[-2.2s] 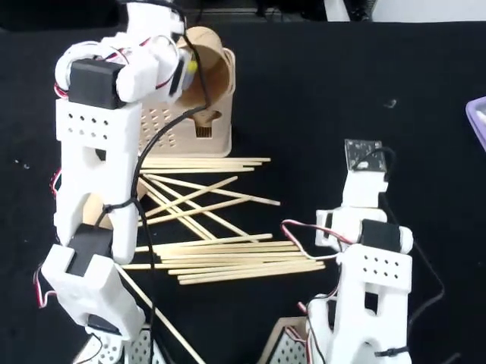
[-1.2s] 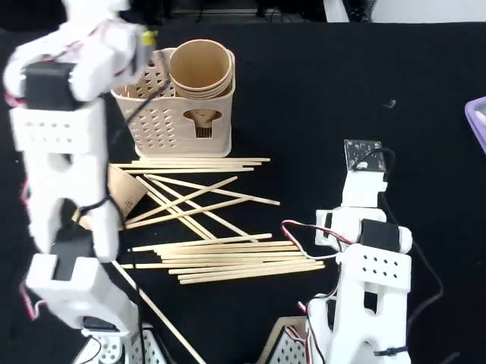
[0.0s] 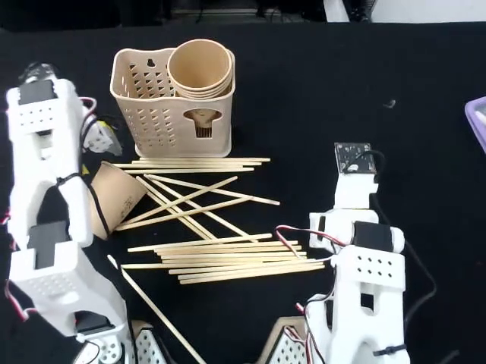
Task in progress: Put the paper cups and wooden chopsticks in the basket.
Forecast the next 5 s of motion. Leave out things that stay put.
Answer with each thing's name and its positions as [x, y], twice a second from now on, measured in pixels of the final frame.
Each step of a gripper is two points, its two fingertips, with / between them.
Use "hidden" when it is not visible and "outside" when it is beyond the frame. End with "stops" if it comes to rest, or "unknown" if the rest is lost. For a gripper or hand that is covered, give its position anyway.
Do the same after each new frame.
brown paper cup: [111, 199] [112, 212] [84, 207] [115, 113] [157, 26] [191, 49] [198, 61] stops
wooden chopstick: [157, 310] [157, 310] [207, 299] [216, 297] [216, 297] [216, 297] [216, 297] [216, 297] [216, 297] hidden [214, 294]
wooden chopstick: [181, 200] [179, 203] [181, 211] [181, 213] [181, 213] [181, 213] [181, 213] [181, 213] [181, 213] [183, 210] [183, 209]
wooden chopstick: [185, 213] [185, 213] [191, 214] [192, 215] [192, 215] [192, 215] [192, 215] [192, 215] [192, 215] [195, 212] [195, 211]
wooden chopstick: [200, 243] [200, 243] [202, 243] [202, 243] [202, 243] [202, 243] [202, 243] [202, 243] [202, 243] [204, 226] [204, 221]
wooden chopstick: [226, 246] [226, 246] [226, 246] [226, 246] [226, 246] [226, 246] [226, 246] [226, 246] [226, 246] [229, 237] [230, 234]
wooden chopstick: [229, 251] [229, 251] [229, 251] [229, 251] [229, 251] [229, 251] [229, 251] [229, 251] [229, 251] [234, 243] [235, 240]
wooden chopstick: [233, 256] [233, 256] [233, 256] [233, 256] [233, 256] [233, 256] [233, 256] [233, 256] [233, 256] [238, 247] [239, 245]
left gripper: [67, 176]/[112, 158] [90, 190]/[102, 184] [52, 183]/[60, 180] [73, 96]/[81, 94] [111, 16]/[119, 13] [154, 41]/[162, 39] [103, 52]/[140, 55] [49, 167]/[76, 161] [49, 226]/[67, 218] [52, 234]/[68, 226] [56, 230]/[73, 223]
right gripper: [342, 256]/[349, 256] [342, 256]/[349, 256] [342, 256]/[349, 256] [342, 256]/[349, 256] [342, 256]/[349, 256] [342, 256]/[349, 256] [340, 251]/[349, 251] [258, 284]/[269, 267] [228, 308]/[239, 280] [231, 286]/[237, 270] [226, 276]/[231, 266]

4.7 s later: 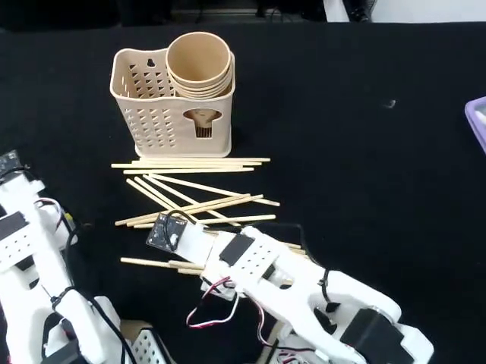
wooden chopstick: hidden [214, 294] [207, 308] stops
wooden chopstick: [195, 268] [195, 265] [202, 267] [199, 267] [197, 266] [186, 278] [181, 274] [182, 266] [182, 266] [187, 268] [186, 158]
wooden chopstick: [251, 273] [249, 279] [248, 279] [246, 281] [244, 283] [243, 284] [243, 284] [243, 284] [243, 284] [239, 282] hidden
wooden chopstick: [252, 275] [249, 284] [248, 287] [246, 289] [244, 291] [241, 299] [239, 303] stops
right gripper: [232, 278]/[236, 268] [222, 275]/[227, 264] [209, 292]/[220, 265] [208, 285]/[216, 266] [207, 277]/[213, 267] [205, 274]/[211, 262] [203, 262]/[214, 243] [194, 269]/[206, 246] [188, 273]/[193, 264] [191, 273]/[194, 266] [213, 182]/[218, 176]

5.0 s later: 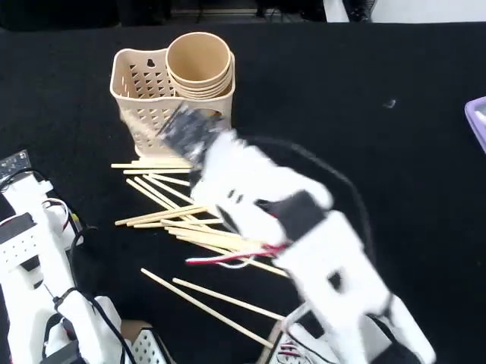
wooden chopstick: [186, 158] [163, 117] [140, 76] [139, 71] [141, 85] stops
wooden chopstick: [230, 234] [230, 234] [230, 234] [230, 234] [230, 234] [230, 234] [229, 232] [226, 228] [223, 223] [221, 217] [219, 214]
wooden chopstick: [235, 240] [235, 240] [235, 240] [235, 240] [235, 240] [235, 240] [227, 232] [207, 212] [188, 191] [149, 144] [117, 70]
wooden chopstick: [239, 245] [239, 245] [239, 245] [239, 245] [239, 245] [239, 245] [231, 237] [211, 216] [191, 195] [152, 147] [120, 73]
wooden chopstick: [247, 250] [247, 250] [247, 250] [247, 250] [247, 250] [247, 250] [245, 247] [241, 240] [238, 232] [224, 240] [208, 259]
left gripper: [61, 231]/[77, 223] [62, 240]/[77, 232] [64, 250]/[77, 241] stops
right gripper: [213, 182]/[218, 176] [166, 101]/[173, 96] [120, 19]/[129, 16] [119, 36]/[141, 27] [153, 80]/[174, 69] [197, 182]/[213, 165] [218, 243]/[230, 224] [205, 221]/[214, 207] [191, 200]/[197, 190] [149, 149]/[155, 143] [102, 56]/[110, 52]

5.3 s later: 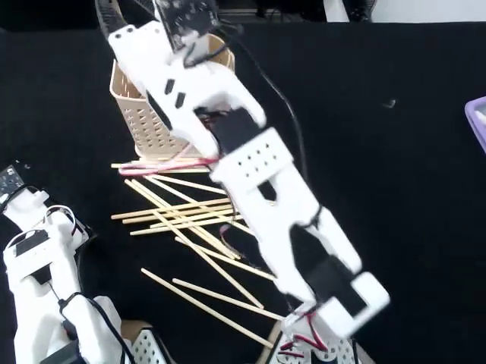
wooden chopstick: [180, 219] [180, 219] [180, 219] [180, 219] [180, 219] [173, 234] stops
wooden chopstick: [131, 38] [132, 65] [139, 89] stops
wooden chopstick: [133, 39] [136, 64] [145, 83] stops
wooden chopstick: [208, 259] [208, 259] [208, 259] [208, 259] [208, 259] [208, 246] [193, 218] [138, 90] [131, 71] [138, 86] [137, 102]
wooden chopstick: [243, 266] [243, 266] [243, 266] [243, 266] [243, 266] [225, 253] [203, 222] [143, 94] [134, 73] [141, 85] [141, 87]
right gripper: [105, 0]/[115, 0] [118, 32]/[133, 26] [152, 120]/[173, 106] [185, 230]/[202, 209] [201, 265]/[216, 243] [207, 247]/[212, 240] [194, 222]/[199, 216] [115, 66]/[124, 60] [99, 35]/[118, 25] [103, 42]/[133, 29] [175, 181]/[196, 163]

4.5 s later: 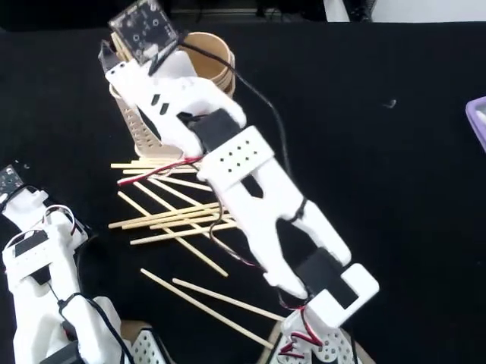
wooden chopstick: [207, 308] [207, 308] [207, 308] [207, 308] [215, 275] [190, 133] [169, 96] [151, 90] [140, 86] stops
wooden chopstick: [138, 86] [137, 102] [137, 105] [137, 105] [137, 105] [137, 105] [136, 103] stops
wooden chopstick: [239, 303] [239, 303] [239, 303] hidden [234, 275] [200, 146] [175, 105] [155, 94] [143, 87] stops
right gripper: [103, 42]/[133, 29] [175, 181]/[196, 163] [216, 304]/[228, 280] [204, 308]/[211, 293] [210, 275]/[215, 267] [180, 131]/[190, 124] [160, 79]/[176, 71] [146, 56]/[166, 49] [165, 105]/[187, 94] [207, 211]/[225, 190] [204, 226]/[219, 202]

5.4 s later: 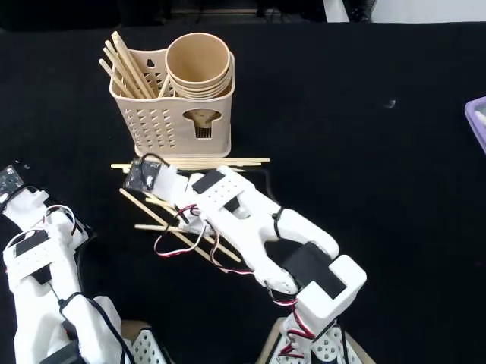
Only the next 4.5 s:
wooden chopstick: [190, 205] [186, 213] [191, 216] [194, 221] [173, 171] [131, 61] [142, 52] [143, 83] stops
wooden chopstick: [197, 209] [196, 218] [199, 221] [201, 224] [177, 176] [133, 61] [145, 53] [140, 85] stops
wooden chopstick: [206, 231] [204, 246] stops
wooden chopstick: [186, 222] [180, 231] stops
wooden chopstick: [200, 207] [194, 215] [193, 218] stops
wooden chopstick: [216, 213] [218, 225] [220, 231] [216, 233] [205, 230] stops
right gripper: [199, 220]/[210, 199] [202, 225]/[207, 215] [204, 227]/[209, 218] [208, 231]/[212, 224] [192, 188]/[197, 181] [123, 61]/[134, 52] [123, 18]/[135, 11] [138, 53]/[161, 44] [185, 190]/[202, 175] [200, 247]/[216, 226]

